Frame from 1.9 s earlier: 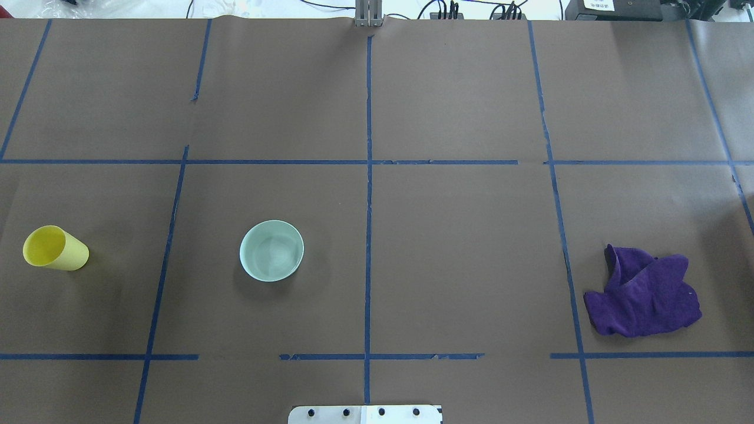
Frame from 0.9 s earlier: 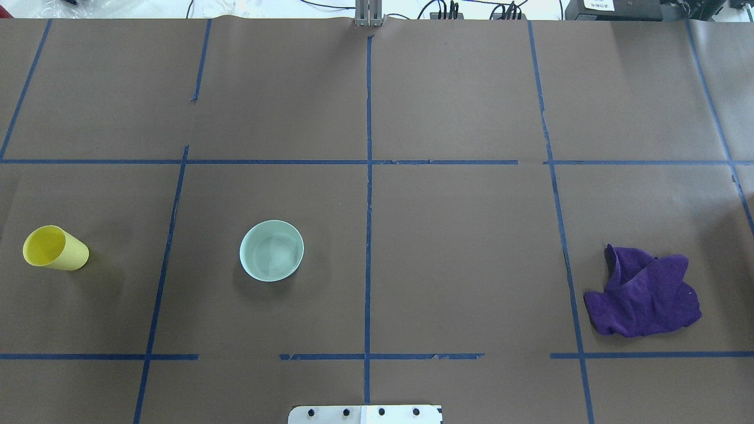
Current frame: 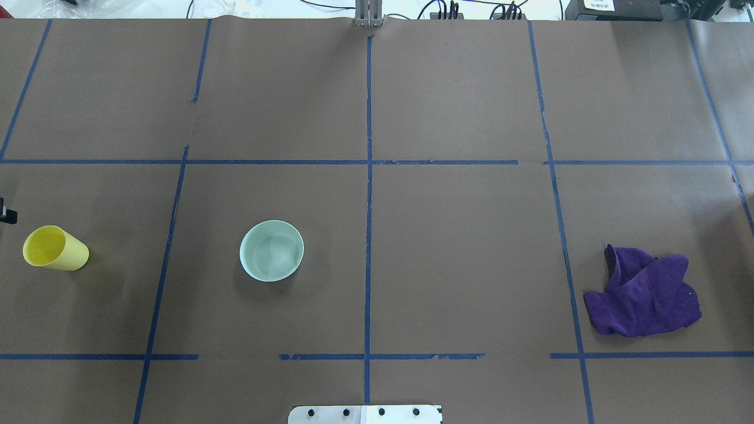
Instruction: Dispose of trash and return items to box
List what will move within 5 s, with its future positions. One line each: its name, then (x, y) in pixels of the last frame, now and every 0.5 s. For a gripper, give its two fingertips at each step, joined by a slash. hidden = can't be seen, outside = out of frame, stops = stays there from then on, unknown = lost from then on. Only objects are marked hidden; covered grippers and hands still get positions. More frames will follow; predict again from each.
yellow cup: (55, 249) (55, 249) (55, 249) (55, 249) (60, 245) (61, 236) (55, 208) (25, 153) (6, 138) (1, 120) hidden
robot's left gripper: outside/(12, 218) outside/(42, 233) (8, 252)/(52, 243) (29, 260)/(65, 253) (50, 255)/(52, 254) (47, 243)/(49, 243) (43, 221)/(45, 221) (7, 159)/(9, 159) outside outside outside
robot's right gripper: outside outside outside outside outside outside outside (695, 201)/(736, 204) (639, 245)/(684, 249) (618, 278)/(663, 286) (631, 287)/(677, 295)

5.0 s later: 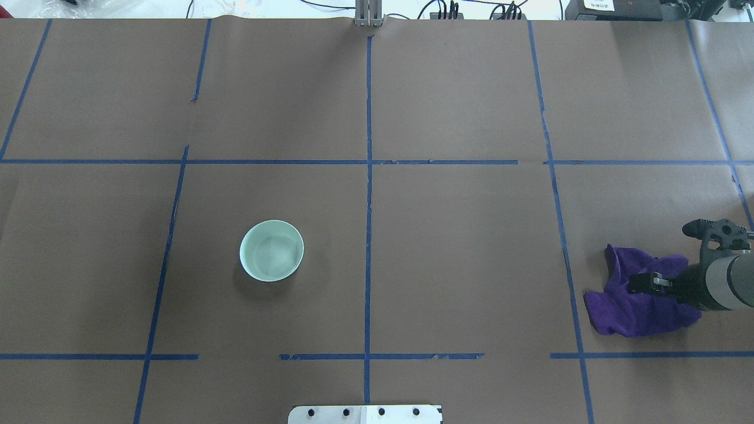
purple cloth: (643, 293) (643, 293) (642, 293) (650, 282) (664, 263) (697, 217) (728, 185) (741, 175) (746, 172) hidden hidden
robot's right gripper: (631, 287)/(677, 295) (634, 291)/(679, 299) (646, 296)/(657, 298) (648, 294)/(652, 294) (666, 271)/(669, 272) (710, 214)/(714, 215) outside outside outside outside outside

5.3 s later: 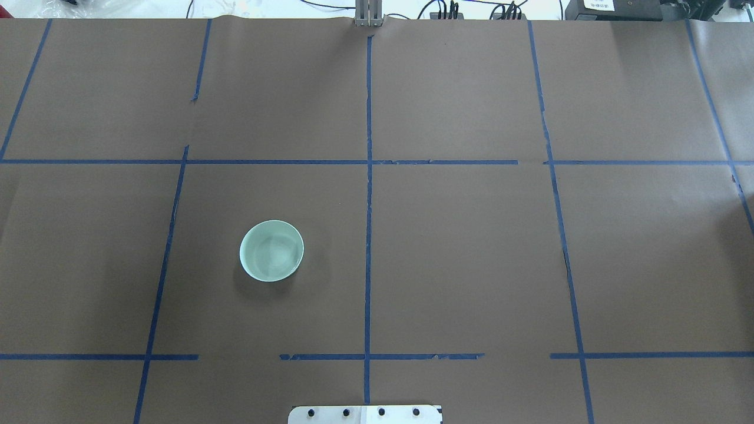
pale green bowl: (272, 251) (272, 251) (272, 251) (272, 251) (272, 251) (272, 251) (275, 250) (276, 241) (251, 205) (205, 169) (131, 145)
robot's left gripper: outside outside/(28, 138) (72, 167)/(116, 156) (157, 201)/(200, 188) (206, 244)/(248, 232) (226, 260)/(265, 250) (242, 261)/(260, 257) (255, 255)/(257, 254) (229, 214)/(231, 214) (182, 174)/(183, 174) (113, 149)/(115, 149)

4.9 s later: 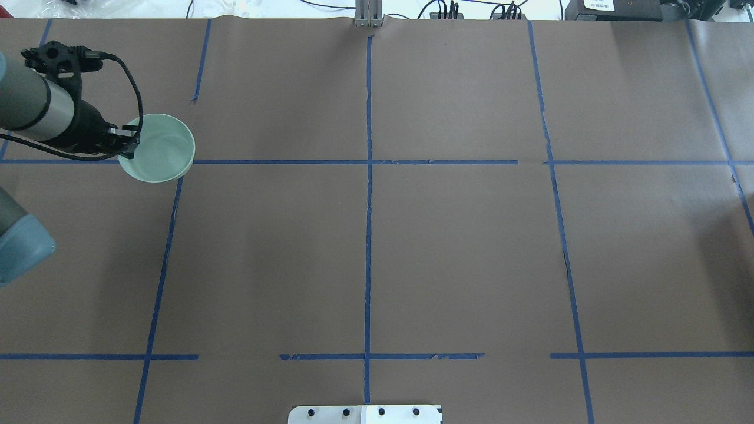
pale green bowl: (155, 148) (61, 134) hidden hidden hidden hidden hidden hidden hidden hidden hidden
robot's left gripper: (133, 155)/(134, 154) (40, 136)/(42, 137) outside outside outside outside outside outside outside outside outside

